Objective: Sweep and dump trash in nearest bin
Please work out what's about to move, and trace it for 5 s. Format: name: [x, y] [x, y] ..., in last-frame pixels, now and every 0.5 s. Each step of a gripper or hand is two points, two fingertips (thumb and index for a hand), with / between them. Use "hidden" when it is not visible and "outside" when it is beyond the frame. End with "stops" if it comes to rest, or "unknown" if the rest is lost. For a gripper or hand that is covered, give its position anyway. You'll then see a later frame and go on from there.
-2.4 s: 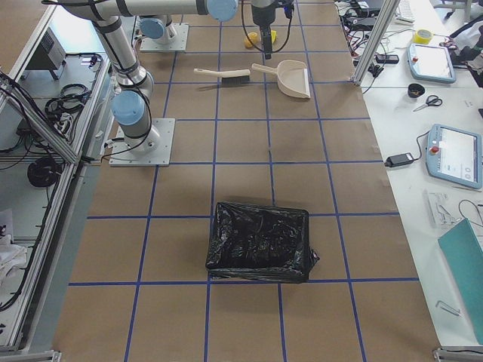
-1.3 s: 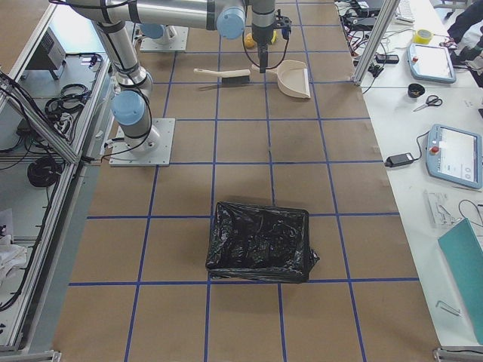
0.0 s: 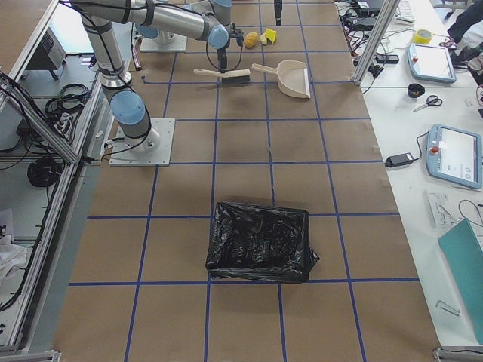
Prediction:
cream hand brush with black bristles: [227, 75] [227, 75] [227, 75] [227, 75] [227, 75] [227, 75] [227, 75] [227, 75] [233, 74] [241, 72] [247, 71]
beige dustpan: [291, 78] [291, 78] [291, 78] [291, 78] [291, 79] [291, 80] [293, 77] [299, 71] [303, 46] [305, 17] [283, 7]
robot's left gripper: [278, 17]/[278, 25] [277, 35]/[278, 44] [269, 54]/[269, 64] [264, 60]/[263, 71] [261, 62]/[259, 73] [260, 66]/[258, 75] [259, 71]/[258, 75] [265, 63]/[264, 67] [281, 34]/[279, 37] [277, 4]/[274, 6] outside
robot's right gripper: [221, 61]/[224, 73] [205, 65]/[207, 76] [203, 66]/[205, 76] [202, 67]/[203, 77] [202, 69]/[202, 78] [202, 72]/[202, 78] [201, 74]/[202, 77] [201, 72]/[201, 76] [206, 69]/[205, 73] [215, 66]/[214, 69] [221, 63]/[219, 66]

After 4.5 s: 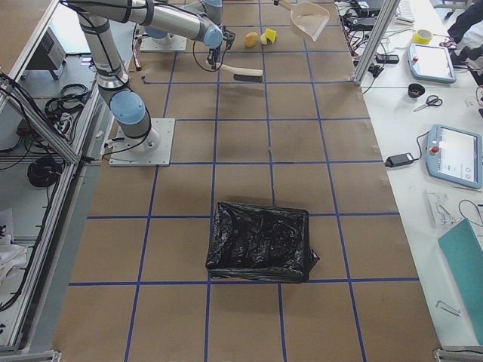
cream hand brush with black bristles: [240, 72] [246, 71] [248, 66] [248, 61] [246, 54] [238, 47] [238, 42] [241, 39] [243, 35] [245, 31] [246, 28]
beige dustpan: [307, 18] [285, 8] [275, 9] [267, 11] [262, 14] stops
orange bread roll: [251, 40] [251, 40] [251, 40] [251, 40] [251, 40] [251, 40] [252, 39] [253, 37] [255, 34] [259, 28] [260, 23]
robot's left gripper: [278, 6]/[275, 8] outside outside outside outside outside stops
robot's right gripper: [215, 66]/[213, 69] [220, 63]/[219, 67] [224, 61]/[222, 64] [225, 49]/[223, 52] [219, 40]/[217, 43] [217, 34]/[214, 36] [219, 30]/[216, 32] [223, 29]/[220, 31] [221, 28]/[219, 31] [222, 25]/[221, 28] [222, 22]/[223, 26]

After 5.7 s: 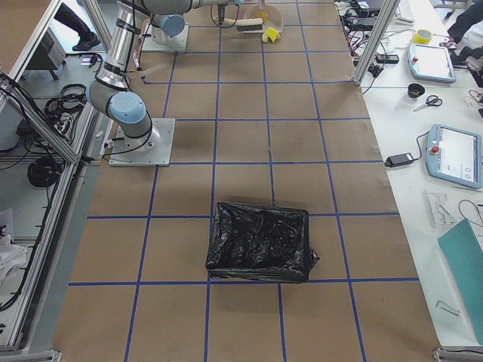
cream hand brush with black bristles: [246, 24] [251, 30] [256, 36] [260, 39] [262, 39] [263, 38] [260, 32] [257, 27] [262, 30] [268, 34] [267, 41]
small pale yellow pastry: [265, 37] [265, 36] [266, 35] [267, 34] [267, 34] [266, 32] [263, 26] [263, 22] [266, 21] [268, 20] [269, 17]
yellow sponge piece: [272, 34] [272, 34] [272, 33] [272, 33] [272, 32] [272, 30] [271, 24] [269, 17] [270, 15] [271, 13] [271, 9]
robot's right gripper: [220, 22]/[219, 25] [217, 24]/[216, 27] [230, 30]/[228, 33] [239, 29]/[237, 32] [241, 29]/[239, 32] [239, 31]/[238, 34] [235, 28]/[234, 31] [234, 28]/[235, 32] [235, 33]/[237, 35] [239, 27]/[240, 30] [243, 35]/[243, 38]

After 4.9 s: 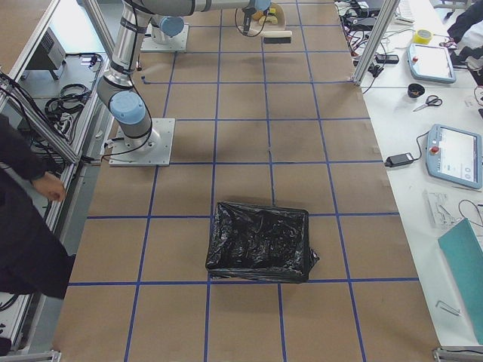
cream hand brush with black bristles: [272, 36] [254, 55] [242, 66] [233, 73] [232, 74] stops
small pale yellow pastry: [269, 20] [268, 10] hidden hidden hidden hidden hidden hidden hidden hidden hidden
passer-by's hand: [64, 193]/[60, 201] [33, 294]/[28, 303] outside outside outside outside outside outside outside outside outside
robot's right gripper: [246, 31]/[245, 34] [229, 48]/[228, 52] [212, 66]/[211, 69] [206, 70]/[206, 73] [206, 71]/[206, 74] [206, 72]/[205, 75] [205, 73]/[205, 76] [206, 71]/[206, 77] [213, 62]/[213, 71] [226, 36]/[228, 46] [241, 22]/[243, 33]

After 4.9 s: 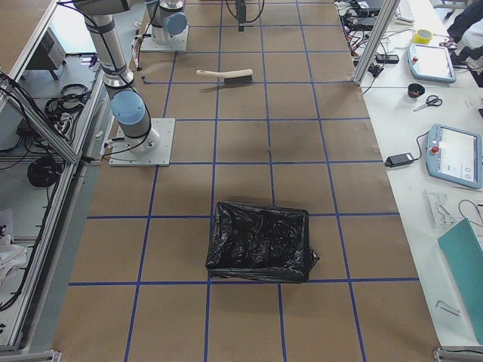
beige dustpan: hidden hidden [308, 17] [305, 41] [301, 61] [297, 74] [295, 76] [293, 78] stops
robot's left gripper: outside outside [274, 11]/[272, 14] [270, 35]/[269, 39] [269, 56]/[268, 59] [264, 65]/[263, 69] [262, 69]/[262, 73] [261, 70]/[260, 74] [259, 67]/[259, 73] [261, 49]/[262, 59] [268, 9]/[267, 19]
robot's right gripper: [238, 21]/[240, 31] [245, 31]/[248, 43] [248, 37]/[251, 49] [249, 37]/[251, 50] [258, 37]/[260, 52] [257, 38]/[259, 53] [257, 40]/[259, 55] stops

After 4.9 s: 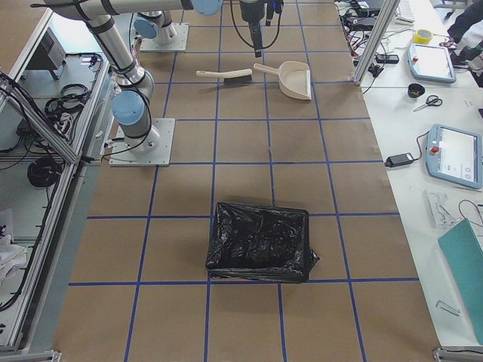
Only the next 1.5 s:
robot's left gripper: [267, 21]/[267, 31] outside outside outside

